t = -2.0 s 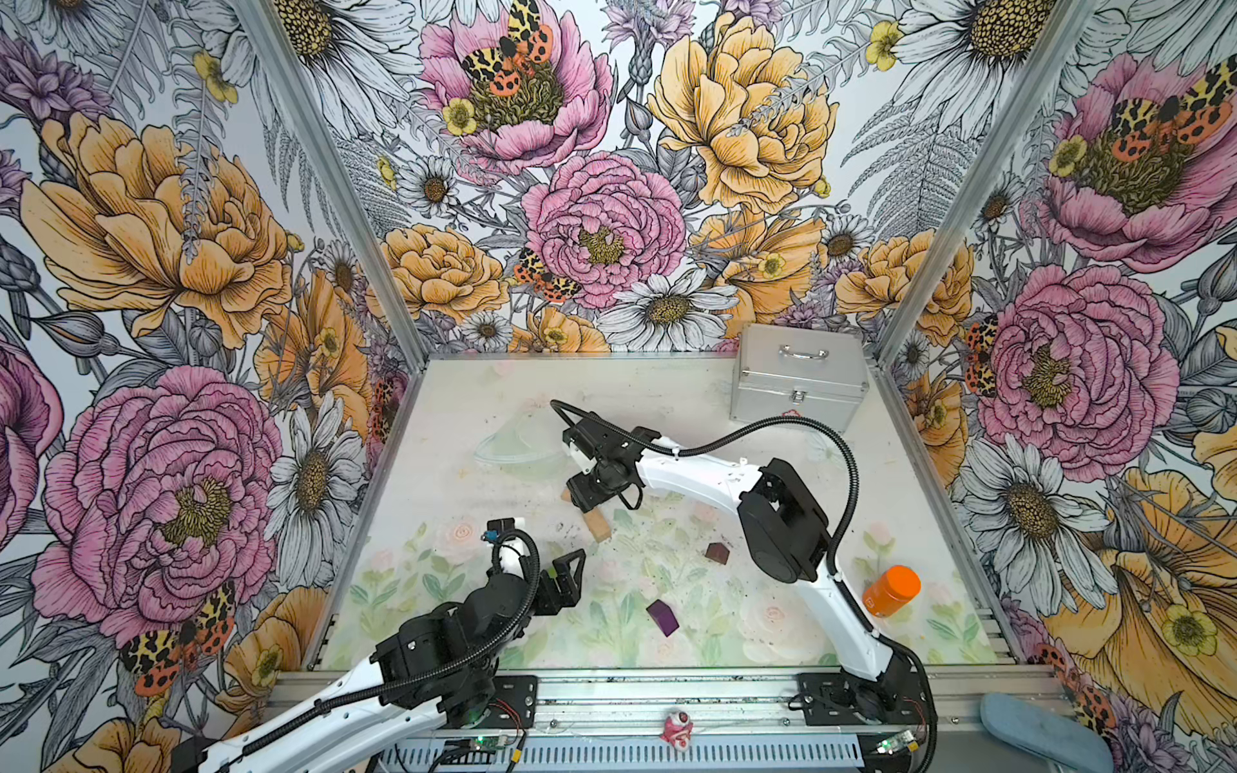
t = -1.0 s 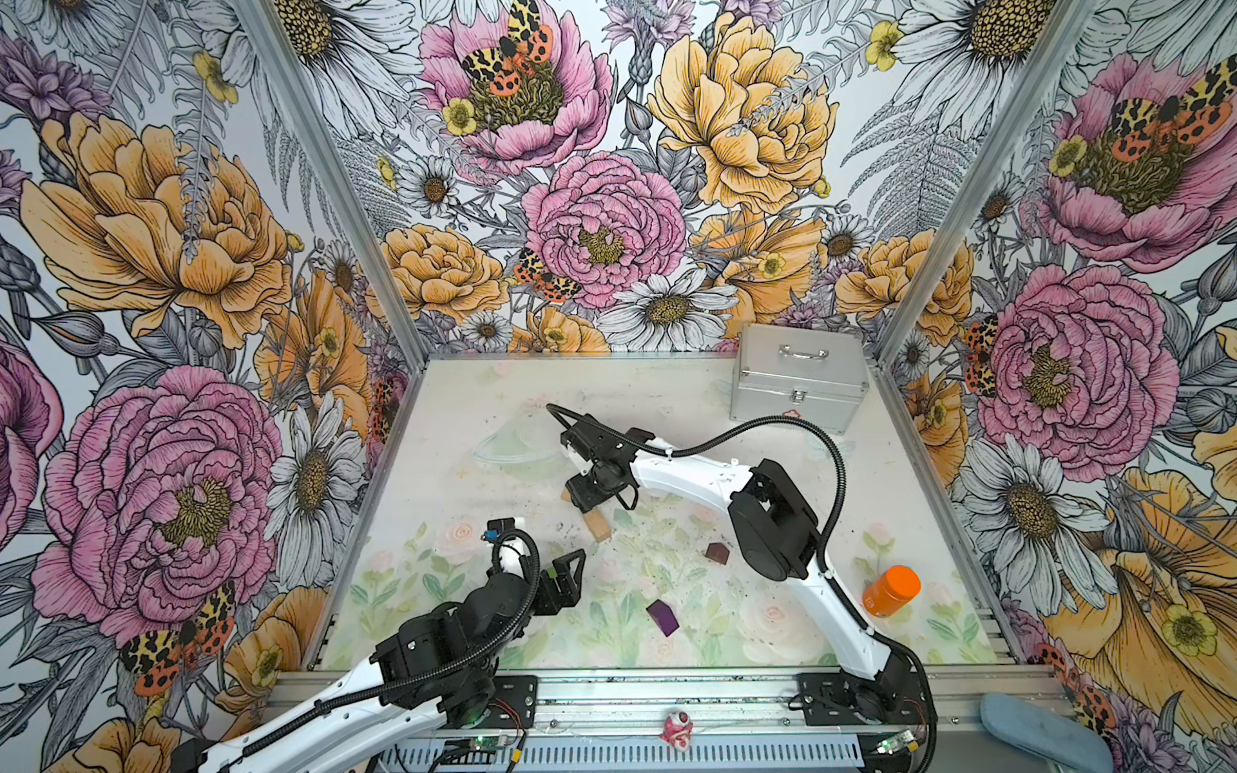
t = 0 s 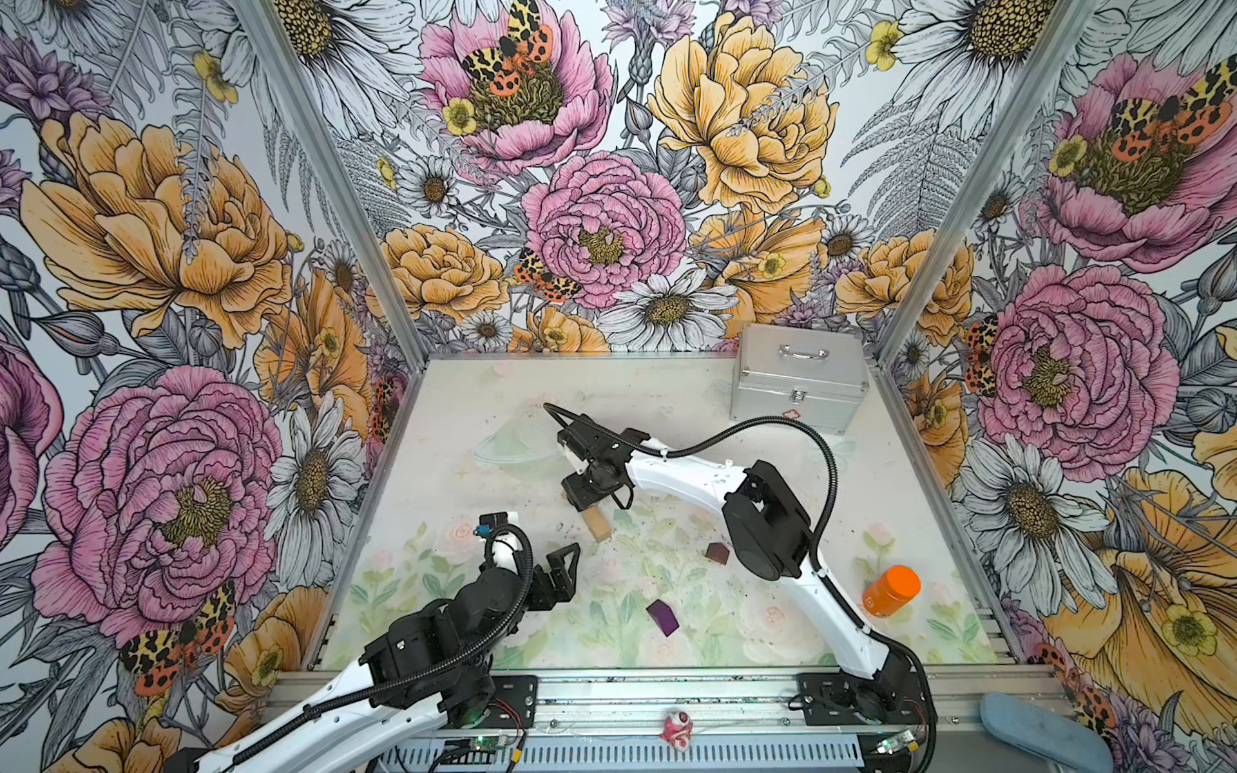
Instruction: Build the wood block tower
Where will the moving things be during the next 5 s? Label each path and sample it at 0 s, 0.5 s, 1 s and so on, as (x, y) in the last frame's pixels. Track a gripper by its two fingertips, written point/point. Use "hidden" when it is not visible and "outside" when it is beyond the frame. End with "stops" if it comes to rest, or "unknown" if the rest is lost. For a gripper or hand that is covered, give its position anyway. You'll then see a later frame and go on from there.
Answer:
plain wood block: (576, 497) (576, 497) (584, 496) (607, 493) (621, 492) (621, 495) (622, 497) (622, 499) hidden hidden hidden
robot's left gripper: (531, 552)/(578, 548) (507, 525)/(556, 515) (511, 499)/(564, 492) (524, 464)/(577, 460) (530, 453)/(582, 450) (526, 471)/(576, 468) (522, 482)/(571, 478) (515, 483)/(564, 478) stops
robot's right gripper: (570, 500)/(593, 487) (570, 499)/(594, 487) (578, 495)/(602, 484) (602, 479)/(625, 471) (622, 479)/(647, 472) (631, 477)/(663, 472) (616, 480)/(662, 481) (622, 490)/(656, 495) stops

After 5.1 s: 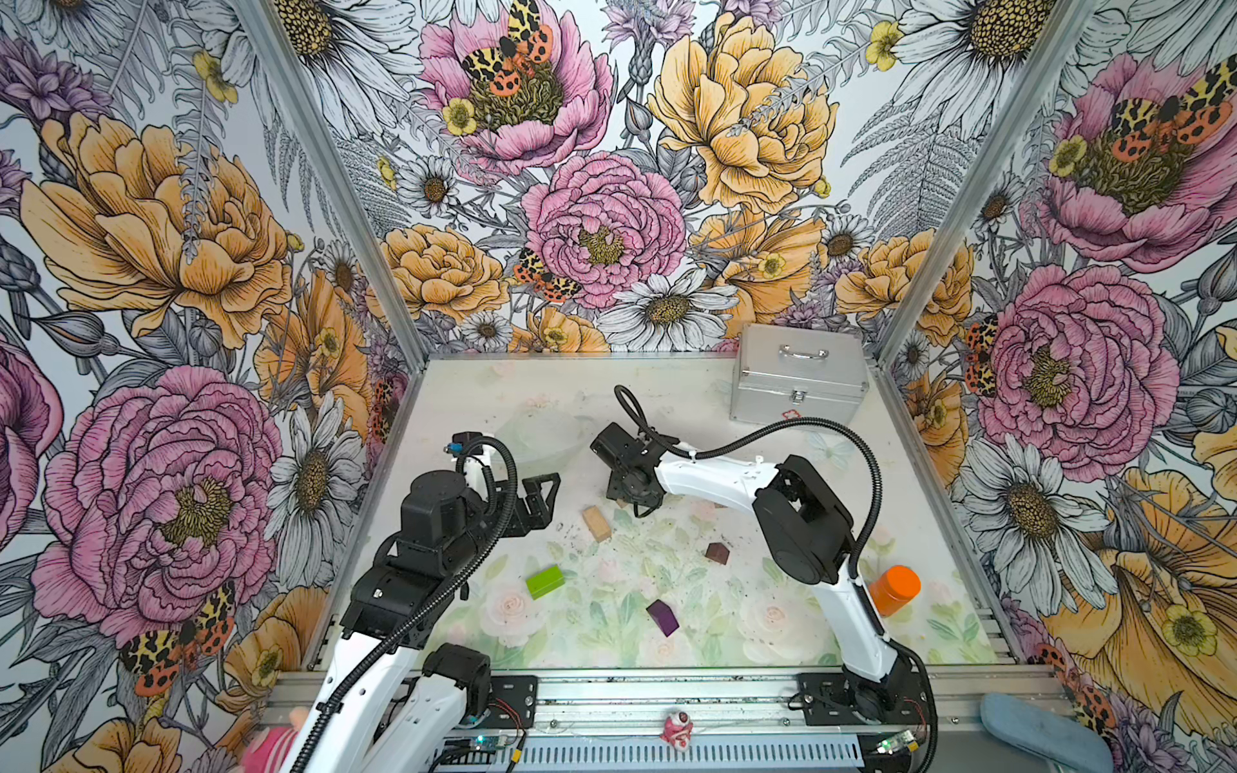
robot's left gripper: (510, 483)/(558, 478) (509, 483)/(557, 478) (509, 484)/(556, 479) (510, 487)/(556, 479) (534, 493)/(581, 488) (561, 484)/(610, 484) (600, 481)/(650, 486) (646, 472)/(697, 481) (650, 471)/(701, 480) (645, 464)/(694, 472) (640, 467)/(689, 474)
robot's right gripper: (619, 488)/(645, 494) (631, 492)/(650, 496) (644, 495)/(661, 495) (648, 495)/(660, 494) (655, 480)/(667, 479) (687, 468)/(699, 468) (740, 471)/(752, 472) (763, 486)/(776, 489) (749, 493)/(761, 495) (741, 486)/(752, 487) (737, 487)/(748, 488)

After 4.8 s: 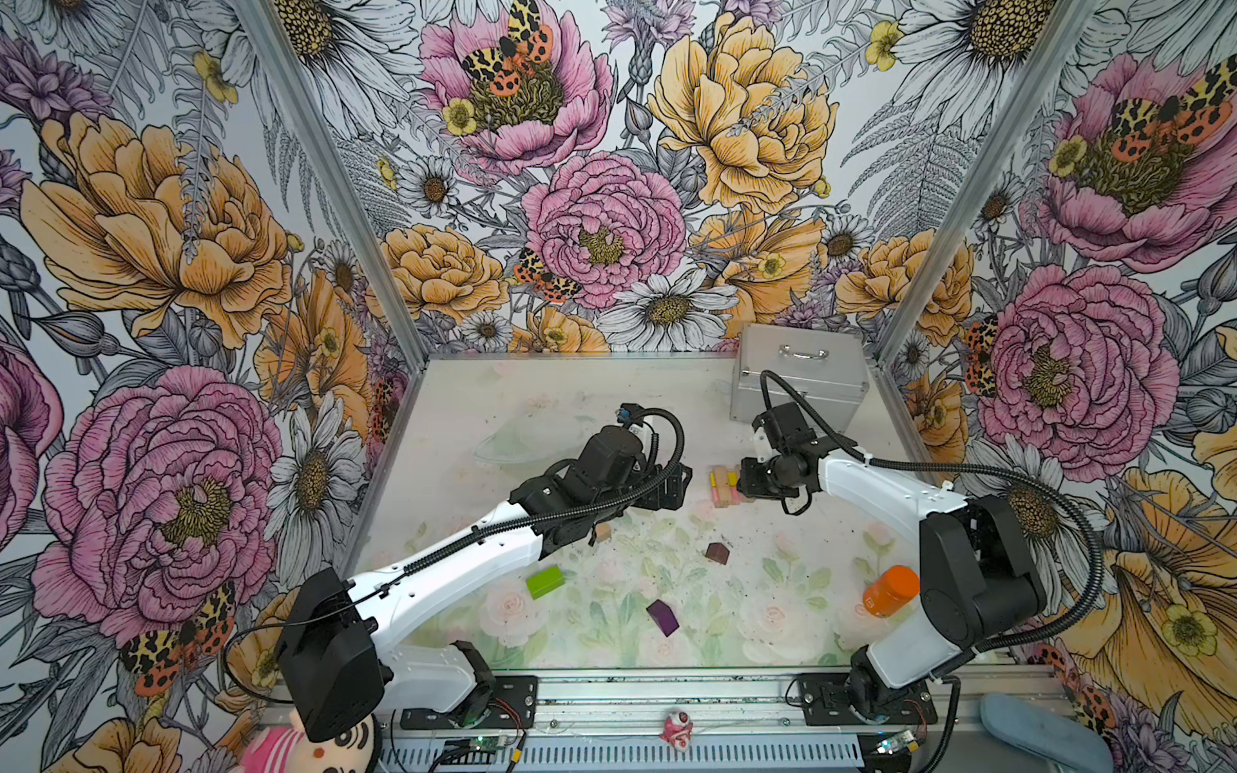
robot's right gripper: (738, 488)/(750, 489) (736, 490)/(747, 491) (734, 488)/(745, 489) (732, 487)/(744, 488) (730, 488)/(744, 489) (728, 485)/(747, 486) (744, 490)/(751, 490) (749, 507)/(757, 508) (750, 510)/(757, 511) (744, 516)/(751, 517) (736, 505)/(743, 506)

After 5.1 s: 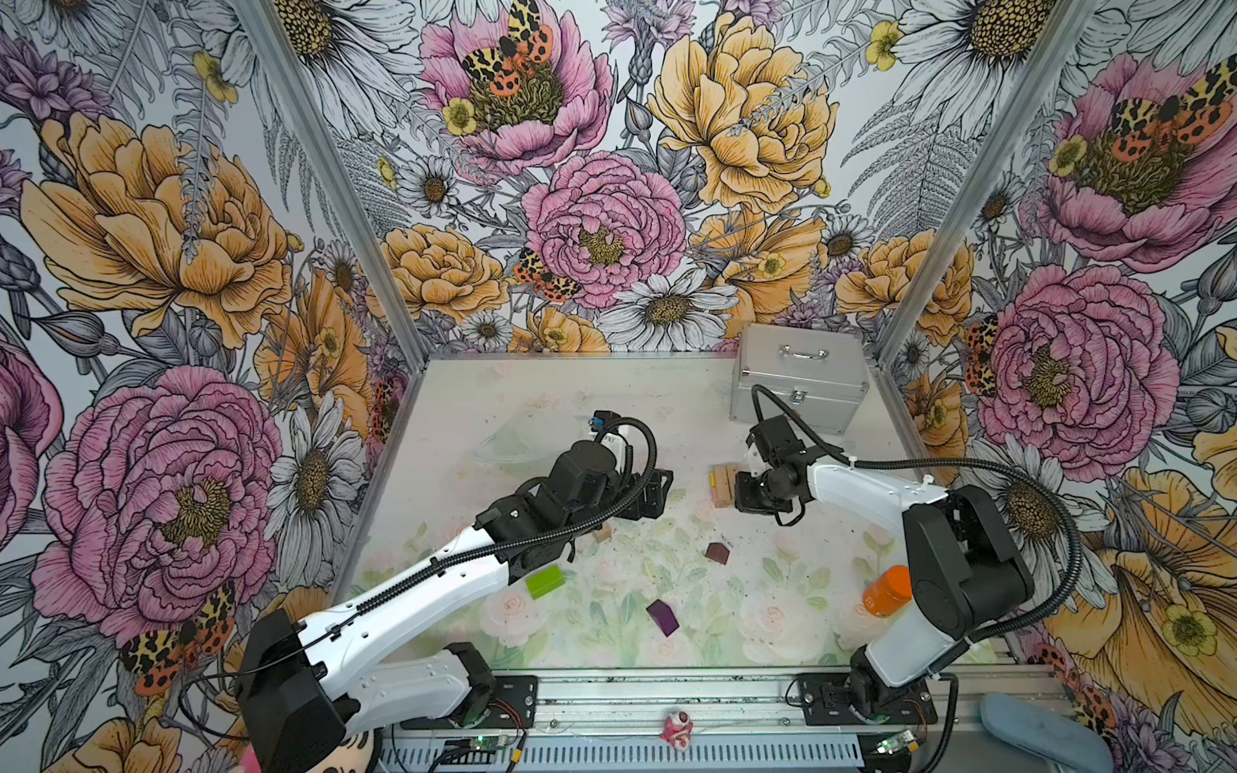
robot's left gripper: (622, 469)/(671, 476) (622, 471)/(671, 478) (612, 472)/(661, 478) (605, 472)/(654, 476) (601, 471)/(649, 474) (600, 471)/(648, 474) (592, 483)/(641, 488) (571, 538)/(617, 540) (570, 556)/(616, 556) (555, 558)/(601, 555) (544, 560)/(587, 555)
robot's right gripper: (736, 505)/(743, 506) (732, 492)/(755, 494) (712, 488)/(749, 487) (718, 488)/(745, 486) (718, 483)/(739, 481) (716, 483)/(742, 481) (717, 466)/(749, 463) (719, 514)/(751, 508) (709, 529)/(742, 522) (657, 522)/(684, 514) (603, 520)/(629, 511)

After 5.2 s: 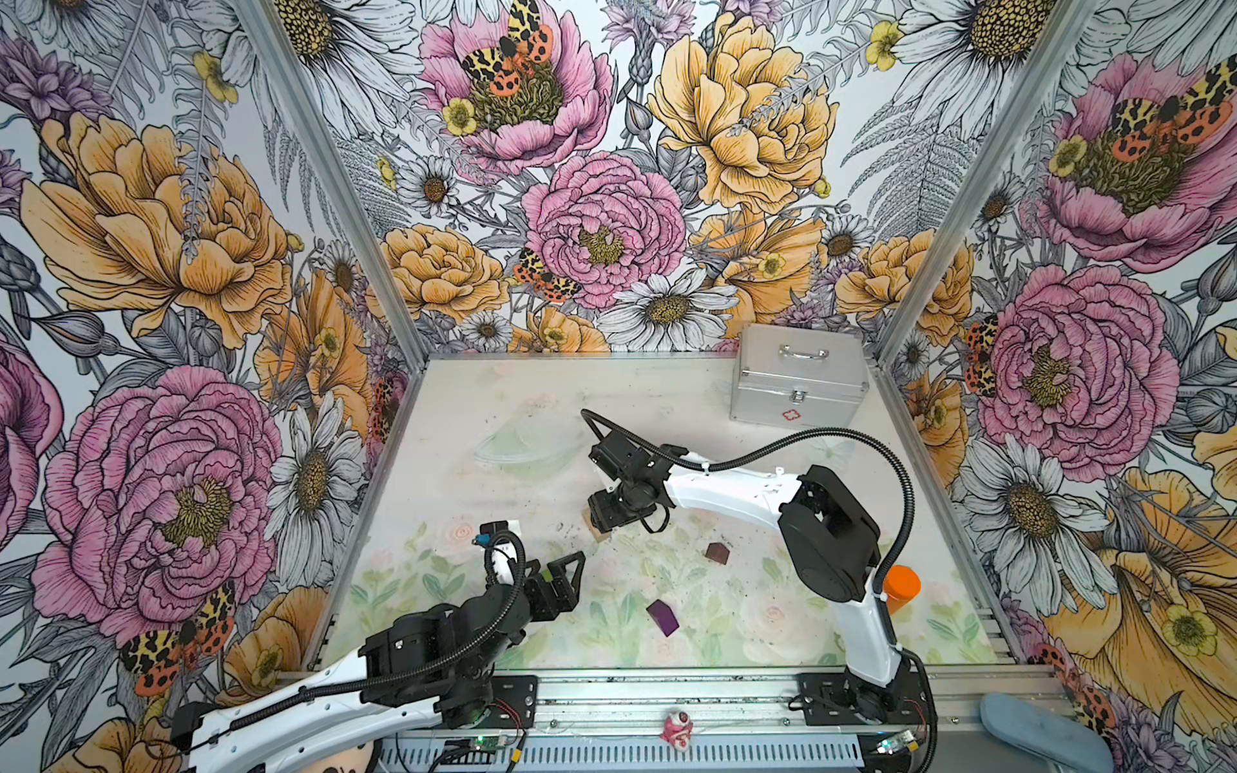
plain wood block: (597, 522) hidden hidden hidden hidden hidden hidden hidden hidden (646, 506) hidden
robot's right gripper: (593, 523)/(619, 513) (587, 529)/(612, 519) (600, 524)/(614, 518) (642, 507)/(656, 503) (648, 516)/(666, 510) (649, 521)/(668, 515) (639, 521)/(658, 515) (633, 518)/(653, 512) (637, 506)/(658, 501) (630, 487)/(663, 466) (641, 517)/(667, 490)

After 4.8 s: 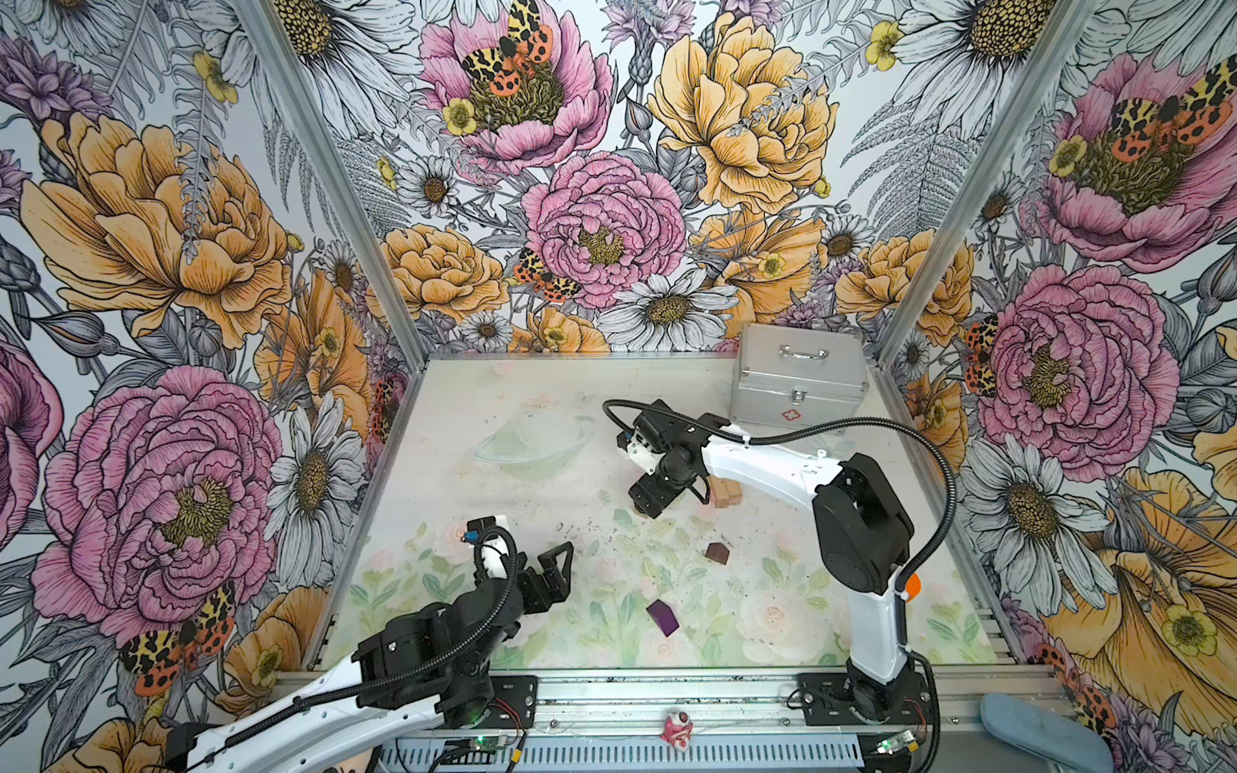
robot's left gripper: (526, 555)/(571, 547) (524, 553)/(568, 543) (523, 552)/(568, 543) (522, 552)/(567, 542) (522, 552)/(567, 542) (521, 545)/(568, 537) (532, 539)/(581, 532) (540, 536)/(589, 529) stops
robot's right gripper: (640, 508)/(667, 482) (640, 516)/(664, 489) (637, 514)/(660, 486) (641, 510)/(658, 490) (643, 504)/(663, 485) (660, 456)/(687, 443) (713, 463)/(742, 456) (715, 459)/(743, 454) (714, 468)/(743, 464) stops

